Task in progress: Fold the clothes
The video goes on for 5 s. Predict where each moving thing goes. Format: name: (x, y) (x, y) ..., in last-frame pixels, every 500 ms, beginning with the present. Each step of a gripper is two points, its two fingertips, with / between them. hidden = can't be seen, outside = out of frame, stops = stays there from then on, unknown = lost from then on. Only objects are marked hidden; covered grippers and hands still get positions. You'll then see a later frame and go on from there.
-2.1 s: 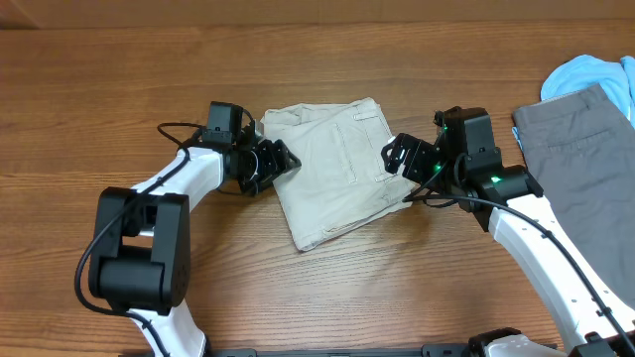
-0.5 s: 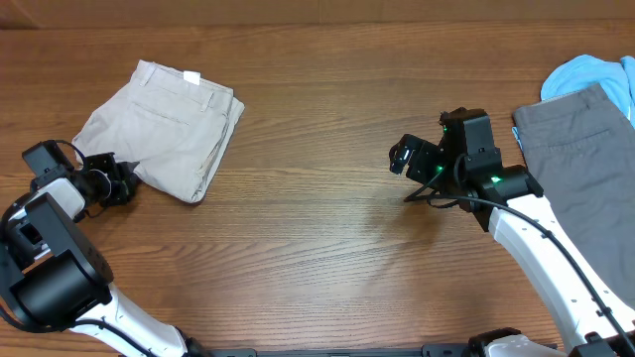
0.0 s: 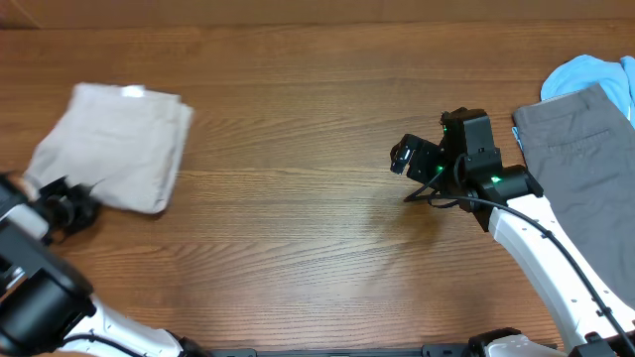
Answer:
folded beige shorts: (116, 148) (82, 160) (99, 134) (115, 109) (117, 99) (117, 92) (116, 85) (117, 79) (117, 78) (117, 75) (119, 81)
robot's left gripper: (99, 191)/(98, 190) (75, 209)/(74, 208) (98, 178)/(97, 177) (102, 155)/(103, 154) (112, 143)/(112, 142) (108, 132)/(108, 132) (112, 124)/(112, 124) (113, 121)/(113, 120) (112, 119)/(112, 118) (111, 116)/(113, 111) (115, 127)/(125, 104)
robot's right gripper: (393, 152)/(434, 169) (392, 151)/(433, 168) (392, 151)/(433, 168) (391, 151)/(432, 168) (390, 151)/(431, 168) (389, 149)/(429, 166) (382, 147)/(421, 164) (375, 149)/(415, 165) (371, 148)/(411, 164) stops

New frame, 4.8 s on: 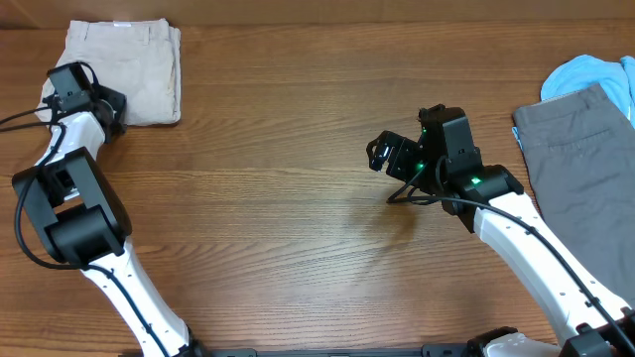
folded beige shorts: (117, 73) (122, 92) (123, 96) (122, 96) (115, 85) (113, 77) stops
robot's left gripper: (112, 119)/(119, 101) (117, 158)/(128, 133) (73, 139)/(77, 131) (134, 142)/(134, 142) (132, 128)/(132, 128) (130, 115)/(131, 113) (132, 114)/(139, 102) (118, 104)/(131, 81) (110, 126)/(128, 102) (159, 194)/(191, 187) (194, 244)/(237, 241)
robot's right gripper: (369, 148)/(408, 164) (369, 149)/(409, 165) (370, 153)/(410, 169) (369, 153)/(409, 168) (369, 152)/(409, 166) (368, 151)/(408, 165) (367, 151)/(408, 165) (367, 154)/(407, 168) (387, 169)/(428, 182) (441, 239)/(477, 256) (463, 245)/(498, 262)

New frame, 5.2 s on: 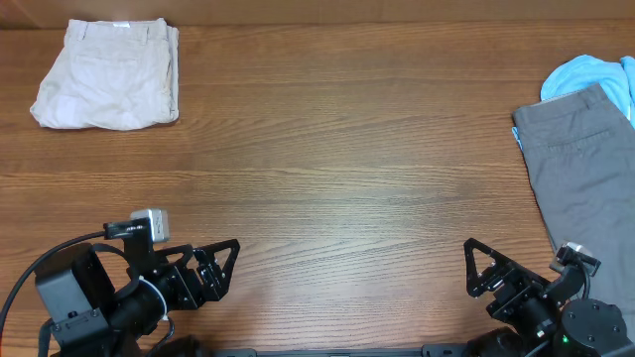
robot's left gripper: (193, 249)/(236, 243) (171, 255)/(219, 242) (160, 258)/(210, 243) (160, 259)/(210, 243) (160, 259)/(210, 243) (160, 259)/(210, 243) (160, 259)/(210, 243) (160, 259)/(210, 243) (160, 259)/(210, 243) (162, 257)/(214, 244) (199, 219)/(246, 224)
robot's right gripper: (468, 242)/(502, 261) (469, 245)/(504, 264) (472, 248)/(508, 270) (476, 223)/(511, 237) (453, 206)/(498, 208) (453, 205)/(503, 202) (455, 200)/(507, 194) (451, 203)/(503, 198) stops

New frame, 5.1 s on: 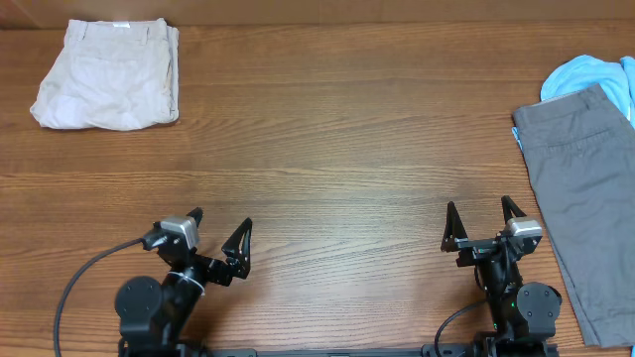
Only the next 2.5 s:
robot's left gripper: (202, 210)/(248, 220) (179, 206)/(230, 209) (162, 212)/(216, 210) stops

